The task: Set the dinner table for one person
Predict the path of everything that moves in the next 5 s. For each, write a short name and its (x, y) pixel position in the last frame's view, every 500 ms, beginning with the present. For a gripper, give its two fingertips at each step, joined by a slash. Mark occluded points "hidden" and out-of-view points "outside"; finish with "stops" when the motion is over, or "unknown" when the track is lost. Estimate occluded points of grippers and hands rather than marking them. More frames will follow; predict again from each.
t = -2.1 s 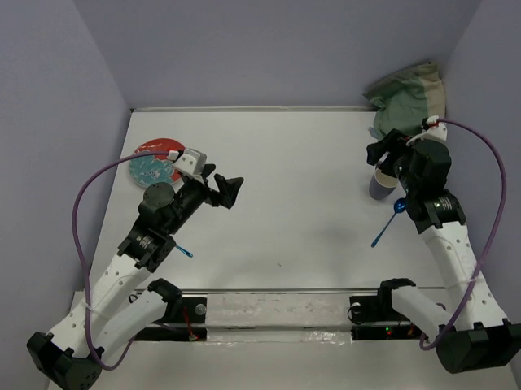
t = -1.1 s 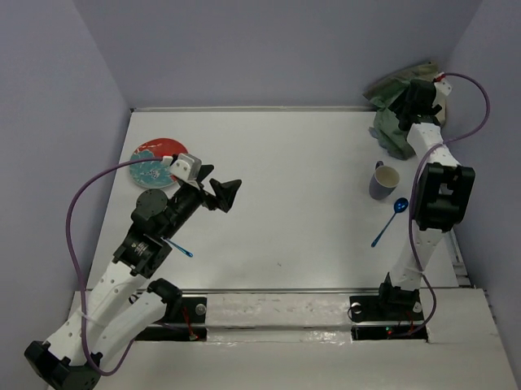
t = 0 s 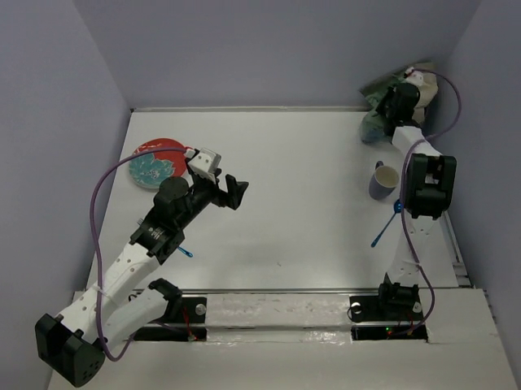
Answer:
green and beige patchwork cloth: (399, 101) (269, 164) (273, 192) (261, 217) (261, 217) (261, 217) (263, 216) (267, 213) (268, 212) (267, 212) (262, 205)
robot's left gripper: (222, 170)/(247, 182) (203, 164)/(231, 173) (206, 168)/(234, 172) (215, 176)/(241, 177) (216, 190)/(242, 190) (187, 210)/(210, 200) (189, 215)/(203, 208) (189, 223)/(202, 217) (188, 219)/(200, 214) (195, 213)/(195, 213) (192, 185)/(192, 185)
robot's right gripper: (382, 99)/(382, 99) (270, 149)/(270, 149) (266, 195)/(266, 195) (256, 237)/(273, 227) (298, 195)/(301, 195) (304, 151)/(318, 154) (298, 143)/(308, 145) (315, 142)/(315, 142) stops

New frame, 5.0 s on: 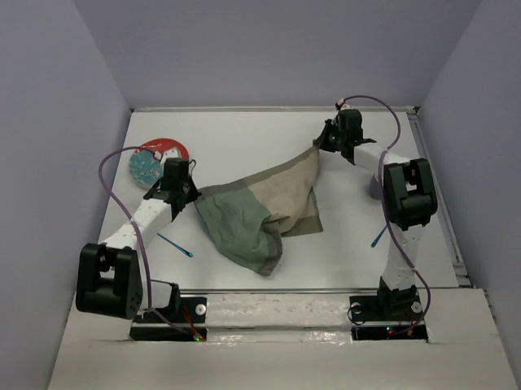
green and beige patchwork cloth: (263, 210) (246, 132) (263, 125) (280, 159) (280, 162) (280, 162) (280, 162) (277, 164) (271, 169) (270, 173) (271, 176)
robot's left gripper: (192, 192)/(192, 192) (177, 79)/(177, 79) (169, 137)/(178, 131) (179, 188)/(190, 179) (189, 197)/(200, 189) (192, 189)/(202, 181) (196, 187)/(197, 187) (194, 191)/(194, 191) (189, 208)/(189, 208) (190, 212)/(190, 212) (186, 214)/(187, 214)
robot's right gripper: (314, 142)/(314, 142) (328, 70)/(328, 70) (340, 133)/(340, 133) (336, 190)/(336, 190) (338, 186)/(348, 190) (341, 197)/(341, 197) (354, 174)/(360, 176) (341, 181)/(356, 186) (337, 203)/(355, 211) (345, 217)/(348, 218) (351, 217)/(358, 222)

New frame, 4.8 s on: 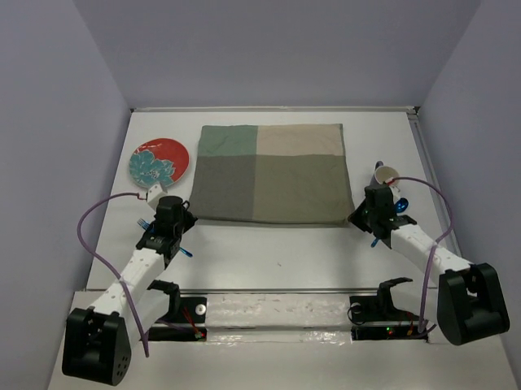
green and beige patchwork cloth: (271, 175) (270, 178) (269, 180) (269, 180) (269, 180) (269, 180) (269, 180) (269, 182) (272, 187) stops
robot's left gripper: (188, 214)/(188, 214) (180, 220)/(194, 208) (198, 212)/(207, 206) (193, 222)/(202, 215) (184, 224)/(195, 215) (183, 229)/(193, 220) (188, 224)/(189, 223) (190, 224)/(190, 224) (193, 226)/(193, 226) (167, 192)/(183, 180) (146, 192)/(155, 175)
robot's right gripper: (350, 217)/(351, 217) (352, 212)/(363, 218) (339, 222)/(339, 222) (342, 224)/(344, 225) (310, 212)/(314, 212) (300, 222)/(305, 222) (296, 222)/(300, 221) (297, 225)/(300, 225) (301, 233)/(304, 232) (300, 230)/(304, 230) (296, 210)/(300, 209)

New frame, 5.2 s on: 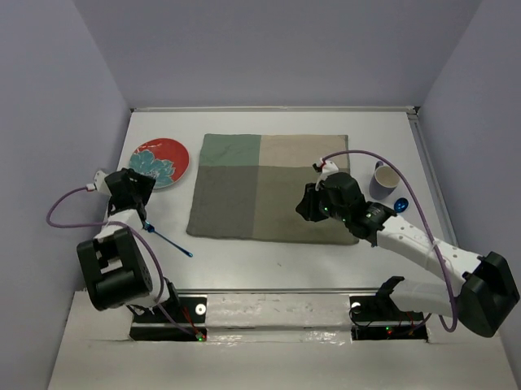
red and teal plate: (160, 163) (160, 163) (161, 158) (170, 145) (237, 150) (271, 174) (277, 183) (274, 187) stops
robot's left gripper: (144, 194)/(151, 177) (151, 190)/(155, 179) (152, 180)/(152, 177) (154, 166)/(154, 166) (210, 156)/(210, 156) (249, 184)/(249, 184) (253, 188)/(253, 188) (247, 193)/(258, 180) (228, 168)/(243, 161) (207, 165)/(231, 169) (210, 177)/(236, 186)
robot's right gripper: (296, 209)/(299, 208) (296, 209)/(300, 208) (296, 209)/(300, 208) (299, 205)/(304, 204) (316, 195)/(318, 195) (325, 194)/(327, 194) (327, 194)/(329, 195) (328, 194)/(330, 195) (352, 181)/(358, 184) (376, 168)/(384, 172) (373, 169)/(381, 173)

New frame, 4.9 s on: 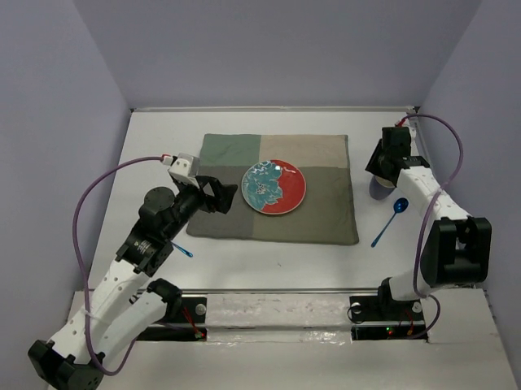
purple mug: (383, 181) (383, 181) (368, 150) (348, 137) (336, 130) (335, 136) stops
robot's left gripper: (210, 177)/(236, 185) (207, 177)/(234, 187) (206, 177)/(233, 187) (202, 177)/(230, 185) (201, 177)/(229, 184) (201, 177)/(230, 184) (191, 177)/(221, 183) (187, 180)/(217, 186) stops
robot's right gripper: (373, 167)/(381, 171) (375, 172)/(377, 173) (370, 156)/(370, 156) (335, 129)/(335, 129) (329, 124)/(329, 124) (321, 131)/(331, 130) (347, 131)/(364, 133) (385, 208)/(394, 215) (386, 220)/(392, 225) (389, 217)/(393, 220) (396, 216)/(396, 216)

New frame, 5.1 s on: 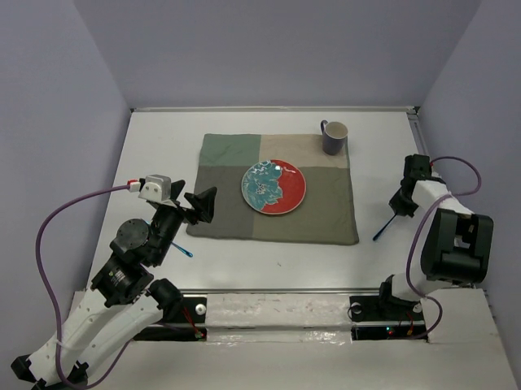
blue spoon: (394, 215) (345, 182) (325, 184) stops
robot's left gripper: (186, 180)/(216, 187) (187, 180)/(217, 186) (187, 179)/(217, 185) (187, 179)/(217, 185) (188, 179)/(217, 184) (181, 178)/(211, 180) (133, 174)/(165, 164) (97, 174)/(130, 157) (106, 171)/(139, 155) stops
robot's right gripper: (399, 213)/(399, 213) (348, 172)/(348, 172) (323, 179)/(323, 179) (323, 179)/(323, 179) (320, 179)/(327, 180) (298, 172)/(308, 172) (205, 219)/(213, 212) (161, 236)/(169, 224) (163, 254)/(169, 241) (165, 249)/(168, 242) (162, 245)/(166, 235)

